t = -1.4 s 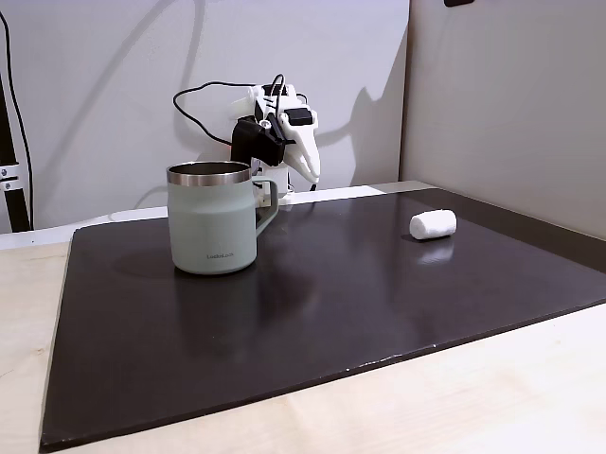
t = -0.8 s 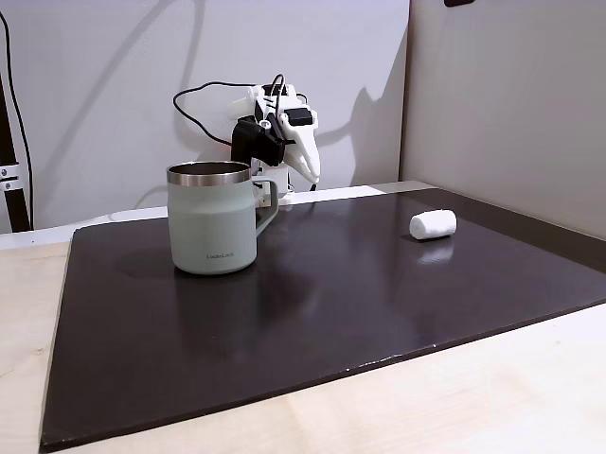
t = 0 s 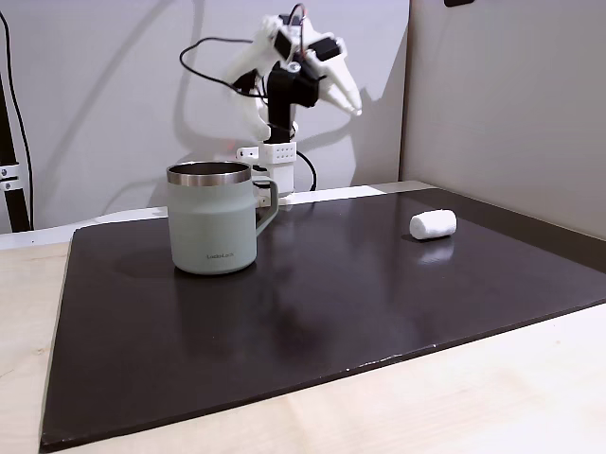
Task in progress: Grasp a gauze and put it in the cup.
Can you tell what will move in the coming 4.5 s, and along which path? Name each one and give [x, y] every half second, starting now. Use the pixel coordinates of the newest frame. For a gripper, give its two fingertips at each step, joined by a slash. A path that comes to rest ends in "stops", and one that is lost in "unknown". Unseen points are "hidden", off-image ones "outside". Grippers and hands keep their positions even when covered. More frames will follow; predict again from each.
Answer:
white gauze roll: [433, 224] [433, 224] [433, 224] [433, 224] [425, 223] [417, 182] [374, 120] [269, 96] [205, 97] [205, 134]
white robot gripper: [360, 110]/[358, 114] [414, 137]/[405, 144] [441, 185]/[426, 186] [449, 225]/[430, 218] [442, 235]/[427, 226] [434, 190]/[422, 185] [392, 128]/[381, 126] [286, 105]/[280, 106] [222, 106]/[219, 109] [221, 144]/[219, 144]

